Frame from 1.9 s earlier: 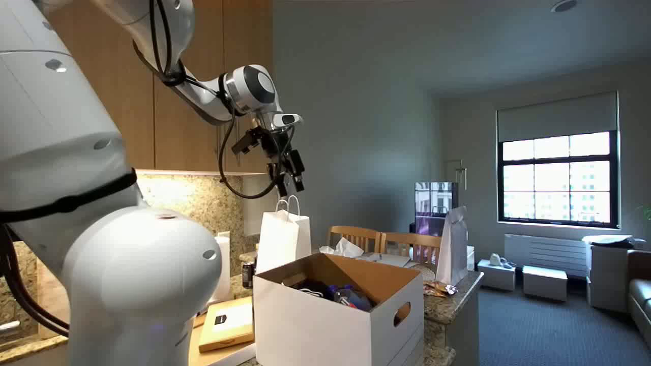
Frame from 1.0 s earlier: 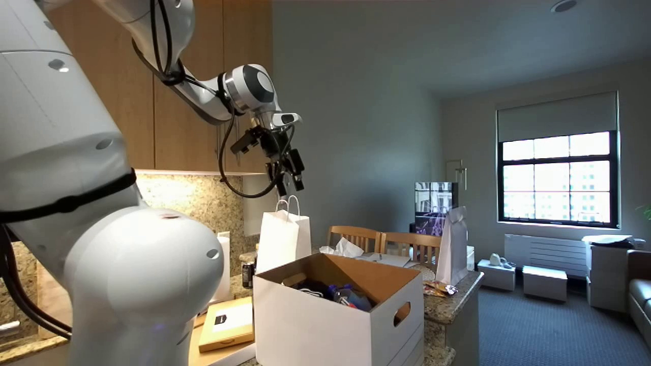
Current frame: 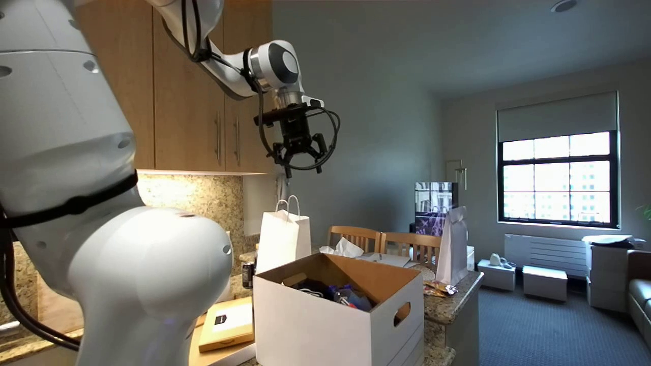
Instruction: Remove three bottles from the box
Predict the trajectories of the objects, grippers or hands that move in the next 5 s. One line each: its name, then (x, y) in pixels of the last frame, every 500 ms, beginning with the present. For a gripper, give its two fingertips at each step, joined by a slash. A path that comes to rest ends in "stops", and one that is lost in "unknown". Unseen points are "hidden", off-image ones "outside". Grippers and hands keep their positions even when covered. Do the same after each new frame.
gripper: (319, 173)/(291, 178) (329, 175)/(299, 180) (330, 175)/(300, 180) (334, 194)/(303, 197) (335, 205)/(304, 207) (334, 203)/(303, 206) (338, 210)/(310, 212) (349, 224)/(321, 227) (348, 240)/(321, 241) (348, 249)/(321, 250) (342, 260)/(315, 259)

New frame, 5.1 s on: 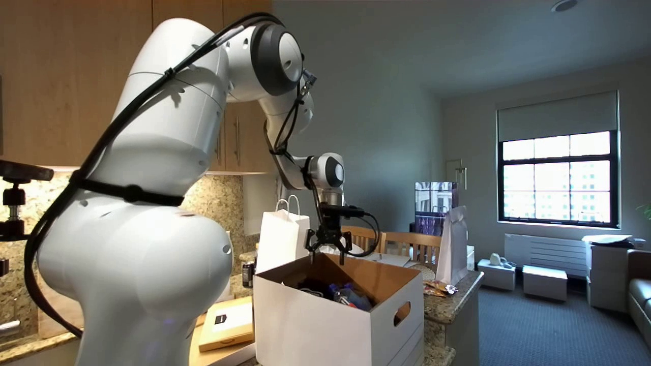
gripper: (341, 265)/(314, 265) (343, 277)/(318, 281) (342, 289)/(317, 293) (337, 295)/(321, 298) (334, 296)/(332, 297) (336, 282)/(335, 282) (335, 287)/(325, 290) (329, 285)/(307, 292) (334, 280)/(309, 286) (338, 292)/(314, 297) (349, 292)/(327, 300)

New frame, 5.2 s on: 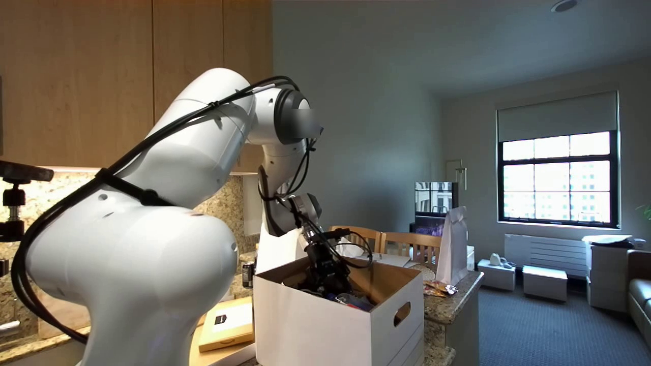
clear water bottle with blue cap: (347, 304) (347, 304) (347, 304) (347, 304) (348, 305) (349, 304) (351, 300) (349, 291) (333, 272) (307, 248) (277, 230)
gripper: (349, 290)/(329, 299) (342, 290)/(323, 299) (343, 292)/(325, 301) (339, 296)/(327, 303) (337, 299)/(331, 303) (338, 299)/(331, 303) (338, 291)/(332, 295) (335, 278)/(328, 282) (322, 261)/(313, 264) (305, 232)/(296, 236) (278, 216)/(268, 218)

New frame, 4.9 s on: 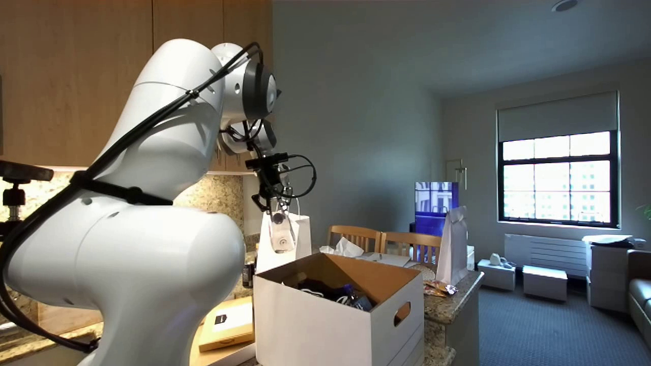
clear water bottle with blue cap: (281, 231) (265, 227) (249, 224) hidden hidden hidden hidden hidden (194, 326) stops
gripper: (284, 218)/(274, 221) (271, 207)/(262, 209) (256, 204)/(247, 204) (229, 222)/(221, 222) (210, 271)/(201, 269) (202, 278)/(193, 275) (210, 276)/(193, 272) (213, 274)/(190, 269) (203, 268)/(182, 260) (226, 249)/(205, 244) (272, 226)/(253, 228)

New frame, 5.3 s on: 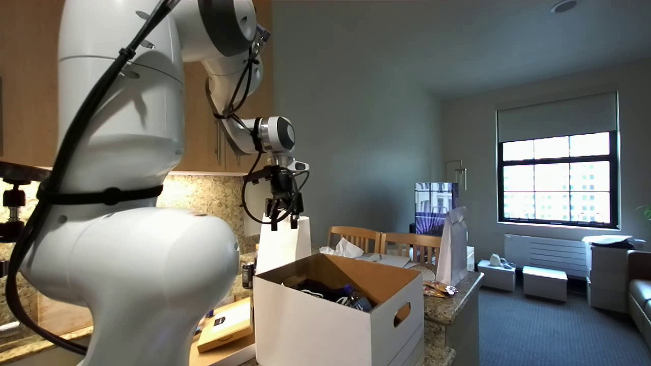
gripper: (294, 228)/(276, 231) (314, 235)/(297, 238) (316, 236)/(298, 238) (310, 243)/(293, 242) (310, 257)/(296, 251) (315, 248)/(298, 244) (344, 256)/(323, 253) (366, 268)/(343, 267) (363, 278)/(339, 279) (363, 282)/(339, 284) (366, 283)/(343, 285)

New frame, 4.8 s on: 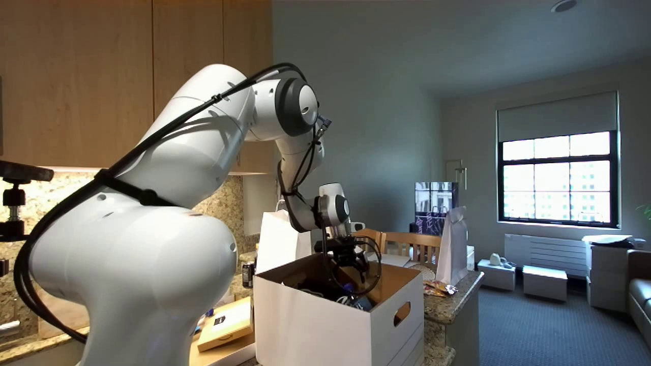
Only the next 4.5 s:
clear water bottle with blue cap: (360, 302) (360, 302) (360, 302) (361, 303) (361, 304) (361, 303) (360, 296) (352, 265) (325, 241) (294, 218)
gripper: (363, 283)/(339, 284) (369, 283)/(348, 284) (360, 290)/(341, 291) (359, 291)/(340, 292) (355, 294)/(343, 295) (355, 290)/(346, 292) (354, 281)/(346, 283) (341, 244)/(333, 245) (332, 206)/(324, 207) (292, 194)/(285, 194)

